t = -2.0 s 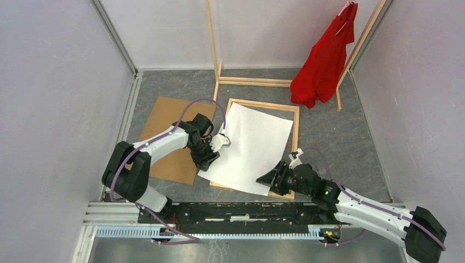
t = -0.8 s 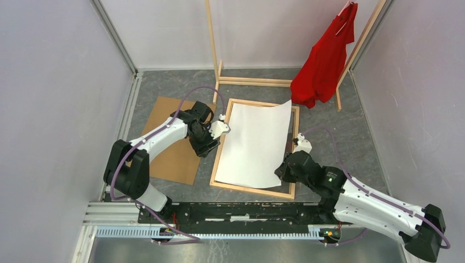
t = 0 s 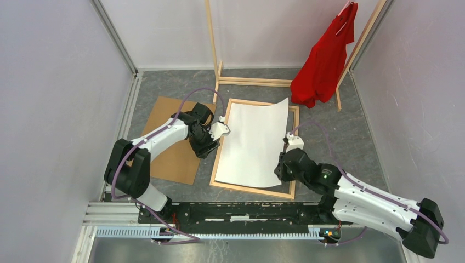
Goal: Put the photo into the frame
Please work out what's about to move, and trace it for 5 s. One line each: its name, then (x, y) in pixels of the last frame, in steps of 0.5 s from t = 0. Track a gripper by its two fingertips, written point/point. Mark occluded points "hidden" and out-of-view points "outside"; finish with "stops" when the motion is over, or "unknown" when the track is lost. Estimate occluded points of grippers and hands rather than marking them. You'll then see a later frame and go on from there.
robot's left gripper: (200, 147)/(205, 157) (200, 147)/(205, 157) (200, 147)/(205, 157) (195, 138)/(201, 147) (186, 134)/(193, 141) (160, 127)/(171, 134) (126, 119)/(141, 124) (122, 125)/(136, 128) (127, 128)/(139, 130) (131, 128)/(141, 130) (138, 126)/(147, 128)
robot's right gripper: (275, 171)/(277, 171) (269, 172)/(286, 168) (275, 172)/(296, 168) (281, 124)/(301, 126) (282, 114)/(292, 115) (283, 114)/(299, 115) (268, 124)/(288, 126) (237, 128)/(254, 129) (191, 131)/(209, 128) (195, 141)/(213, 140) (192, 137)/(209, 140)

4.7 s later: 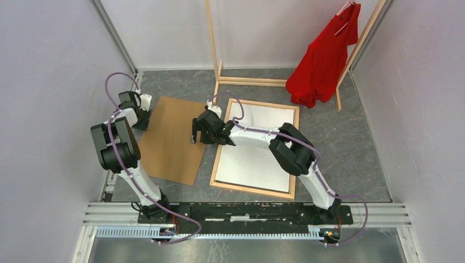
brown backing board: (175, 140) (176, 140) (172, 140) (173, 137) (188, 136) (206, 133) (212, 119) (204, 118) (201, 116) (203, 115) (211, 127)
robot's left gripper: (136, 127)/(145, 129) (139, 126)/(147, 128) (138, 126)/(146, 128) (144, 128)/(150, 131) (159, 132)/(165, 136) (169, 119)/(179, 135) (177, 138)/(179, 162) (176, 131)/(178, 151) (175, 125)/(175, 125) (175, 120)/(175, 120) (176, 128)/(176, 128)
robot's right gripper: (193, 140)/(211, 140) (193, 134)/(208, 140) (191, 134)/(203, 142) (187, 118)/(195, 125) (200, 130)/(206, 133) (221, 125)/(221, 125) (229, 109)/(229, 109) (225, 111)/(225, 111) (223, 109)/(225, 116) (239, 120)/(250, 118) (267, 137)/(272, 113)

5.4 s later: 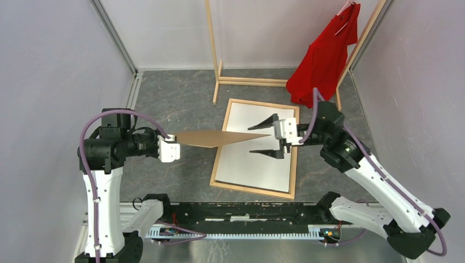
brown backing board: (214, 137) (214, 138) (213, 133) (210, 114) (220, 107) (232, 114) (232, 118) (232, 118) (230, 120) (232, 121) (237, 125)
robot's left gripper: (176, 137)/(176, 137) (176, 138)/(176, 138) (176, 136)/(176, 136) (165, 98)/(177, 124) (155, 72)/(175, 94) (148, 93)/(167, 108) (154, 104)/(171, 118) (162, 105)/(177, 120) (167, 110)/(181, 125) (168, 114)/(182, 129) (169, 119)/(182, 133)
robot's right gripper: (249, 150)/(247, 129) (234, 149)/(232, 131) (230, 136)/(230, 134) (229, 125)/(229, 125) (245, 95)/(245, 95) (267, 107)/(267, 107) (268, 109)/(268, 109) (267, 110)/(267, 110) (264, 111)/(264, 111) (263, 111)/(263, 111) (267, 113)/(267, 113)

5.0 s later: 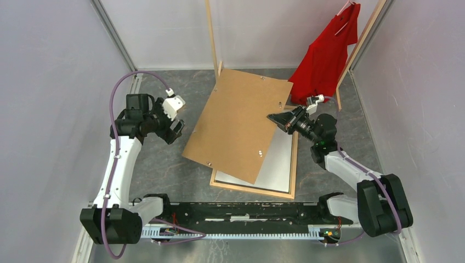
brown backing board: (238, 125) (251, 147) (257, 151) (258, 145) (258, 143) (258, 142) (258, 143) (254, 146) (248, 148) (242, 150) (242, 150)
wooden picture frame: (258, 147) (258, 147) (258, 147) (258, 147) (258, 147) (258, 147) (257, 147) (253, 148) (248, 149) (242, 150) (242, 150)
robot's left gripper: (168, 119)/(181, 133) (176, 127)/(187, 140) (192, 135)/(199, 147) (198, 137)/(203, 148) (204, 138)/(208, 148) (206, 138)/(210, 149) (210, 139)/(213, 148) (210, 138)/(213, 147) (197, 139)/(201, 148) (193, 141)/(197, 149) (193, 141)/(197, 150)
robot's right gripper: (269, 116)/(269, 116) (281, 133)/(281, 133) (285, 136)/(285, 136) (285, 130)/(285, 130) (285, 126)/(285, 126) (285, 125)/(285, 125) (284, 129)/(284, 129) (277, 130)/(277, 130) (265, 136)/(269, 140) (259, 135)/(275, 138) (263, 133)/(281, 134)

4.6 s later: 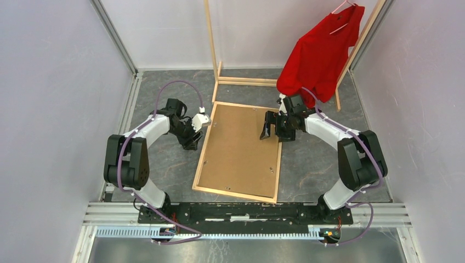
robot's left gripper: (193, 141)/(197, 149) (193, 141)/(197, 150) (190, 138)/(196, 150) (165, 120)/(178, 131) (167, 122)/(179, 130) (198, 148)/(200, 150) (202, 152)/(202, 153) stops
robot's right gripper: (261, 138)/(278, 140) (265, 129)/(283, 129) (280, 158)/(298, 158) (254, 153)/(269, 150) (216, 165)/(229, 159) (199, 172)/(211, 165) (197, 172)/(206, 167) (214, 160)/(214, 160) (209, 169)/(209, 169) (206, 166)/(206, 166) (205, 165)/(205, 165)

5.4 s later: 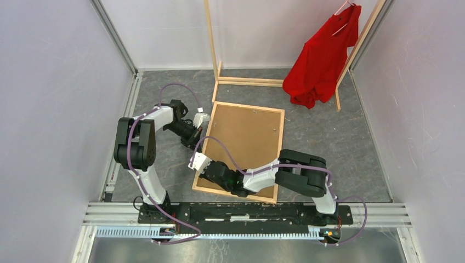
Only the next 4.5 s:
robot's right gripper: (205, 164)/(205, 164) (204, 162)/(204, 162) (204, 161)/(204, 161) (204, 159)/(204, 159) (217, 142)/(221, 139) (214, 152)/(218, 149) (206, 163)/(211, 155) (204, 160)/(208, 155) stops

